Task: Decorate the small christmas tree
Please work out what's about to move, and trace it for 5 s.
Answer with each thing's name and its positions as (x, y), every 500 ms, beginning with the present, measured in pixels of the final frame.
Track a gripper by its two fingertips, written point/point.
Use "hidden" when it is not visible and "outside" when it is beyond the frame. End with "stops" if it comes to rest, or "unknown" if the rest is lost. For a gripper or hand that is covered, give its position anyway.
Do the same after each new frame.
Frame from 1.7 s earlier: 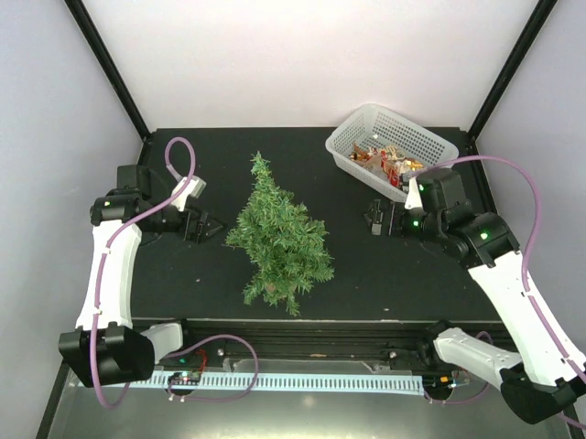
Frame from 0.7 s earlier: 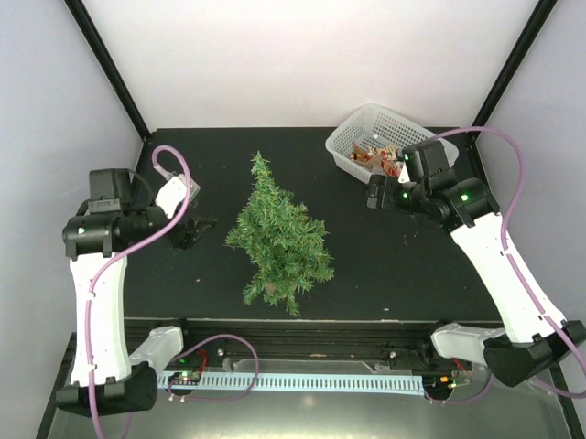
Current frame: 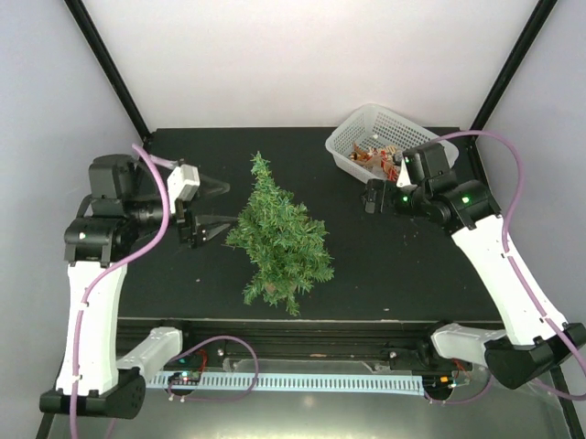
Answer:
small green christmas tree: (279, 241) (280, 242) (280, 243) (281, 244) (283, 228) (289, 196) (292, 169) (290, 155) stops
robot's left gripper: (229, 187)/(237, 220) (254, 169)/(257, 201) (269, 178)/(267, 209) (275, 194)/(274, 199) (280, 180)/(280, 181) (287, 143)/(287, 144) (291, 118)/(291, 118) (284, 102)/(284, 103) (280, 99)/(281, 100) (279, 101)/(283, 109) (270, 96)/(281, 117)
robot's right gripper: (361, 196)/(396, 203) (367, 201)/(403, 207) (365, 203)/(400, 210) (365, 204)/(400, 211) (366, 206)/(401, 214) (367, 210)/(402, 218) stops

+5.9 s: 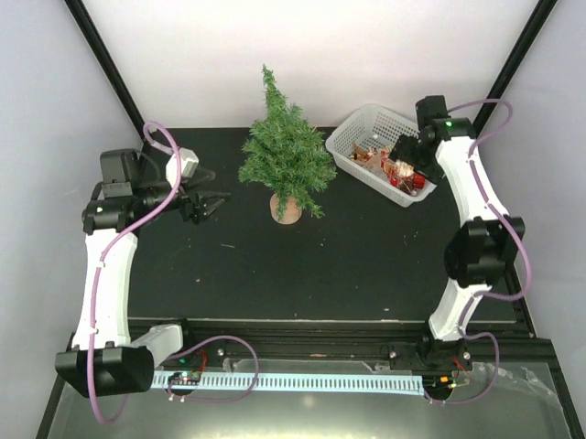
white plastic basket of ornaments: (391, 154) (391, 154) (391, 154) (391, 158) (391, 173) (390, 194) (385, 197) (385, 197) (388, 203) (396, 221) (397, 236)
white bulb string lights with battery box: (380, 165) (380, 165) (380, 165) (381, 170) (382, 186) (377, 211) (371, 216) (371, 216) (371, 220) (374, 235) (376, 244)
robot's left gripper: (214, 175)/(229, 196) (214, 188)/(228, 205) (216, 193)/(230, 209) (218, 201)/(231, 215) (219, 201)/(231, 216) (220, 201)/(232, 216) (220, 204)/(232, 219) stops
robot's right gripper: (396, 159)/(425, 176) (419, 163)/(445, 181) (423, 178)/(445, 198) (413, 203)/(434, 221) (404, 223)/(426, 243) (373, 248)/(398, 265) (365, 222)/(393, 236) (396, 207)/(421, 223) (394, 224)/(418, 240) (395, 249)/(419, 266) (394, 256)/(420, 272)

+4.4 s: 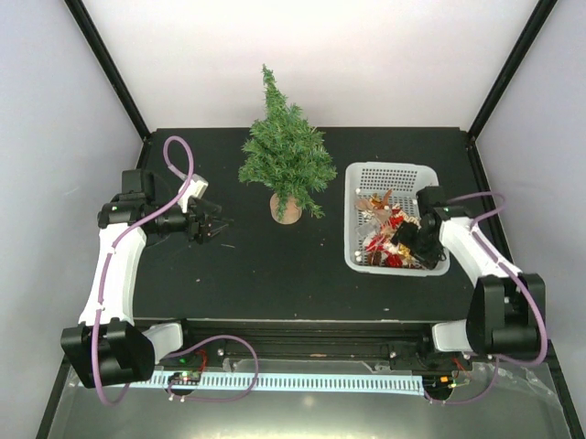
white plastic basket of ornaments: (396, 219) (397, 236) stops
white bulb string lights with battery box: (374, 233) (376, 244) (376, 244) (376, 244) (376, 244) (376, 244) (378, 243) (391, 229) (400, 213) (392, 208) (385, 215)
robot's left gripper: (220, 209)/(232, 223) (219, 208)/(232, 222) (209, 199)/(228, 214) (211, 193)/(229, 206) (218, 195)/(234, 207) (217, 198)/(234, 209) (216, 193)/(233, 207) (235, 177)/(247, 199) (280, 169)/(279, 195) (321, 175)/(317, 205) (353, 191)/(345, 221)
robot's right gripper: (395, 245)/(419, 262) (394, 265)/(420, 281) (385, 211)/(412, 223) (391, 222)/(405, 230) (384, 223)/(397, 231) (394, 223)/(397, 225) (398, 217)/(398, 217) (422, 177)/(422, 177) (428, 145)/(428, 145) (422, 131)/(422, 131) (419, 134)/(419, 134)

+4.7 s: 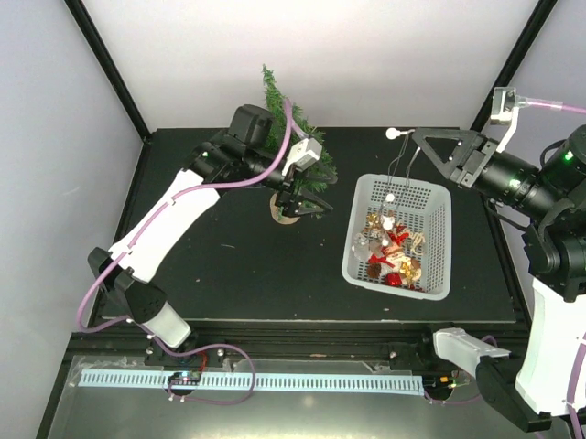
white bulb string lights with battery box: (385, 210) (385, 218) (385, 221) (384, 225) (377, 222) (378, 224) (371, 221) (357, 216) (341, 211) (326, 206) (322, 231)
robot's left gripper: (336, 181)/(331, 211) (361, 201)/(353, 226) (376, 233)/(364, 253) (380, 245)/(376, 252) (373, 224)/(373, 224) (380, 199)/(380, 199) (370, 180)/(370, 180) (332, 139)/(332, 139) (284, 142)/(284, 142) (256, 171)/(256, 171) (249, 190)/(249, 190)
robot's right gripper: (417, 133)/(417, 133) (424, 133)/(424, 133) (422, 132)/(422, 132) (421, 141)/(421, 141) (412, 149)/(412, 149) (405, 167)/(405, 167) (409, 177)/(409, 177) (424, 172)/(424, 172) (430, 131)/(430, 131) (421, 120)/(421, 120) (416, 112)/(416, 112)

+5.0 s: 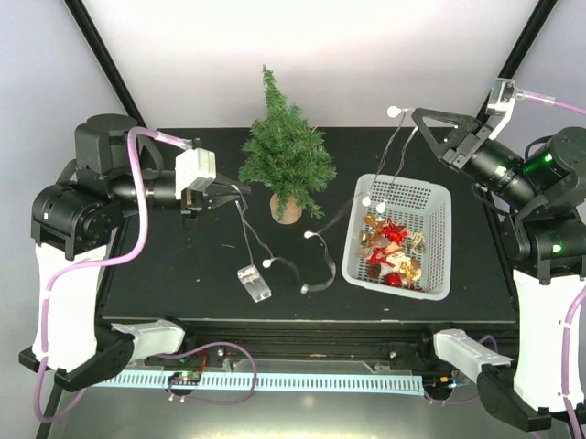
white bulb string lights with battery box: (322, 233) (325, 216) (335, 216) (343, 235) (327, 235) (311, 230) (302, 229) stops
robot's left gripper: (248, 191)/(248, 191) (233, 204)/(233, 204) (222, 201)/(222, 201) (217, 188)/(217, 188) (193, 151)/(193, 151) (163, 119)/(163, 119) (163, 117)/(163, 117) (168, 114)/(168, 114) stops
robot's right gripper: (417, 112)/(417, 112) (424, 108)/(424, 108) (460, 60)/(460, 60) (469, 100)/(469, 100) (445, 183)/(445, 183) (455, 185)/(457, 186) (470, 198)/(472, 199) (362, 195)/(380, 198) (322, 223)/(335, 229) (335, 227)/(348, 241) (330, 222)/(340, 238)

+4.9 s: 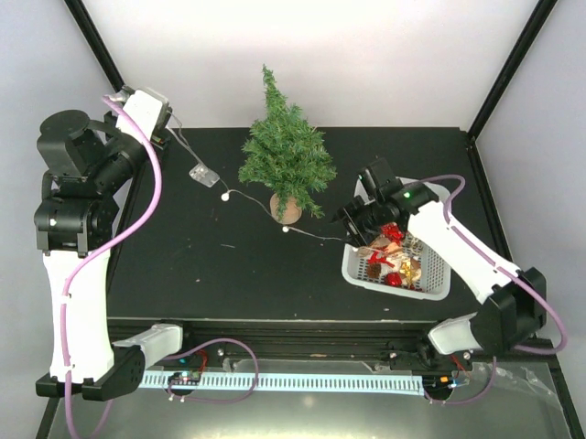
white bulb string lights with battery box: (302, 229) (302, 229) (302, 229) (302, 226) (303, 227) (304, 223) (309, 208) (324, 177) (341, 158) (352, 134) (358, 108)
robot's left gripper: (167, 110)/(167, 110) (168, 110)/(168, 110) (169, 110)/(169, 110) (168, 109)/(168, 109) (168, 110)/(168, 110) (168, 109)/(168, 109) (170, 111)/(170, 111) (187, 129)/(187, 129) (208, 147)/(208, 147) (216, 132)/(216, 132) (223, 118)/(223, 118)
robot's right gripper: (331, 223)/(342, 240) (324, 235)/(332, 247) (321, 238)/(329, 249) (330, 231)/(337, 242) (332, 229)/(337, 237) (332, 232)/(332, 232) (348, 179)/(348, 179) (377, 117)/(377, 117) (415, 59)/(415, 59) (450, 10)/(450, 10) outside

